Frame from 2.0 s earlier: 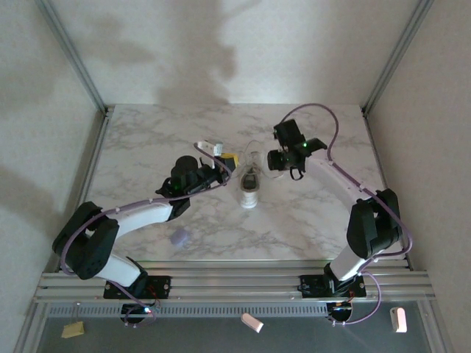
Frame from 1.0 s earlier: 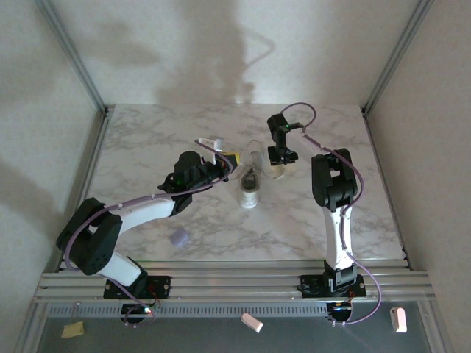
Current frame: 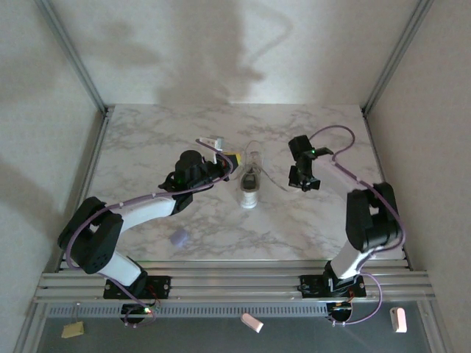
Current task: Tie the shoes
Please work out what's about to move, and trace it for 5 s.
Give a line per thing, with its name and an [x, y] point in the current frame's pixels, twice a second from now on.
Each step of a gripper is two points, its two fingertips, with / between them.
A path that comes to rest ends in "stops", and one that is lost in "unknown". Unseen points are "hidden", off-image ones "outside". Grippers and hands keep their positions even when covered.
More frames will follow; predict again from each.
robot's right gripper: [300, 185]/[303, 185] [281, 187]/[294, 188] [260, 181]/[269, 181] [269, 168]/[276, 168] [265, 168]/[274, 170] [259, 173]/[264, 175] [259, 171]/[263, 173] [258, 169]/[264, 172] [259, 170]/[259, 171] [261, 174]/[262, 174] [253, 174]/[253, 174]

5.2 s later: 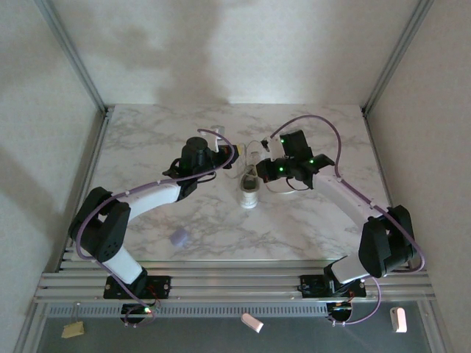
robot's left gripper: [238, 148]/[238, 148] [238, 150]/[238, 150] [242, 156]/[242, 156] [244, 155]/[244, 155] [243, 156]/[243, 156] [243, 154]/[243, 154] stops
robot's right gripper: [257, 170]/[257, 170] [263, 169]/[264, 169] [268, 168]/[268, 168] [264, 166]/[266, 166] [264, 167]/[267, 166] [259, 170]/[262, 169] [257, 168]/[262, 167] [254, 166]/[259, 166] [253, 167]/[256, 166] [257, 167]/[257, 167] [262, 162]/[263, 162]

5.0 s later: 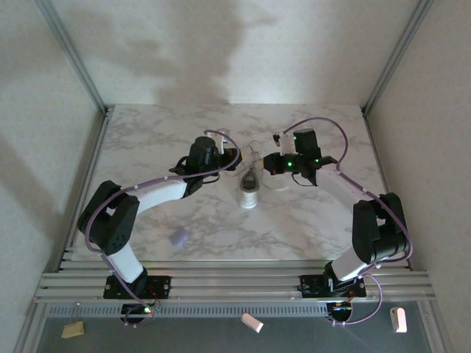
robot's left gripper: [241, 152]/[241, 152] [228, 154]/[228, 154] [225, 160]/[225, 160] [222, 160]/[222, 160] [214, 161]/[214, 161] [204, 157]/[204, 157] [198, 157]/[198, 157] [222, 163]/[235, 164] [228, 177]/[248, 179] [225, 166]/[238, 167] [241, 156]/[253, 167]
robot's right gripper: [262, 163]/[263, 163] [266, 164]/[267, 164] [276, 168]/[276, 168] [284, 175]/[284, 175] [290, 179]/[290, 179] [292, 179]/[293, 179] [290, 178]/[290, 178] [281, 174]/[282, 174] [280, 179]/[281, 179] [279, 179]/[280, 179] [277, 166]/[278, 166]

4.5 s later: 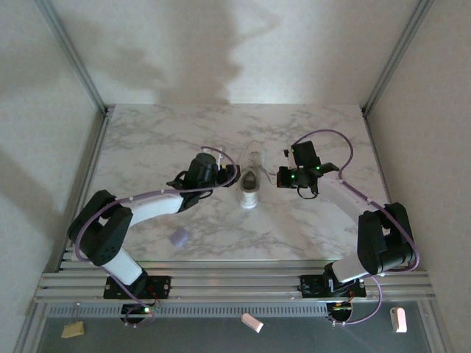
white lace-up sneaker: [250, 174] [250, 174] [250, 174] [250, 174] [245, 170] [234, 165] [222, 168] stops
robot's left gripper: [225, 166]/[238, 168] [241, 156]/[253, 167] [238, 157]/[249, 169] [237, 175]/[259, 187] [232, 184]/[258, 190] [192, 174]/[217, 174] [172, 151]/[196, 146] [163, 159]/[188, 151] [163, 174]/[184, 166] [159, 178]/[176, 169] [160, 178]/[177, 169]
robot's right gripper: [279, 179]/[280, 179] [277, 167]/[278, 167] [277, 146]/[277, 146] [279, 163]/[279, 163] [278, 166]/[282, 167] [279, 163]/[289, 165] [273, 165]/[280, 167] [252, 173]/[256, 174] [229, 177]/[237, 175] [212, 163]/[221, 160] [216, 168]/[222, 165]

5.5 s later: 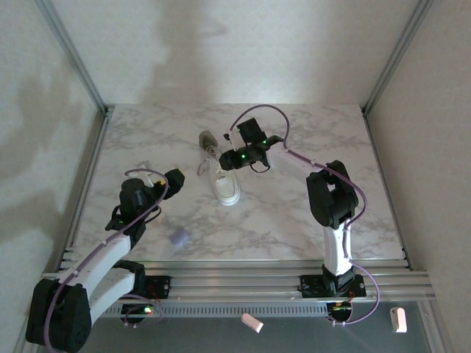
robot's left gripper: [163, 180]/[179, 171] [165, 181]/[181, 172] [165, 181]/[181, 172] [165, 181]/[181, 172] [166, 182]/[183, 173] [169, 184]/[184, 175] [169, 182]/[185, 173] [171, 183]/[185, 174] [173, 182]/[187, 173] [182, 181]/[192, 176] [192, 172]/[195, 171]
robot's right gripper: [222, 164]/[230, 161] [216, 164]/[224, 162] [218, 166]/[220, 165] [222, 168]/[223, 168] [234, 178]/[235, 178] [241, 190]/[242, 189] [250, 196]/[250, 196] [254, 198]/[254, 198] [254, 201]/[257, 199] [241, 177]/[250, 176] [228, 158]/[235, 160]

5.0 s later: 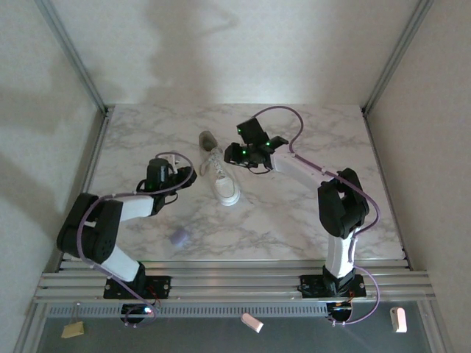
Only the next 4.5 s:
robot's left gripper: [191, 172]/[195, 171] [200, 169]/[206, 168] [192, 166]/[195, 161] [199, 167]/[200, 163] [205, 167]/[206, 163] [207, 165]/[207, 163] [203, 162]/[203, 162] [195, 171]/[195, 171] [192, 170]/[195, 168] [198, 169]/[207, 168]
robot's right gripper: [228, 158]/[235, 160] [233, 162]/[239, 164] [233, 161]/[239, 162] [234, 162]/[240, 164] [235, 163]/[241, 165] stops

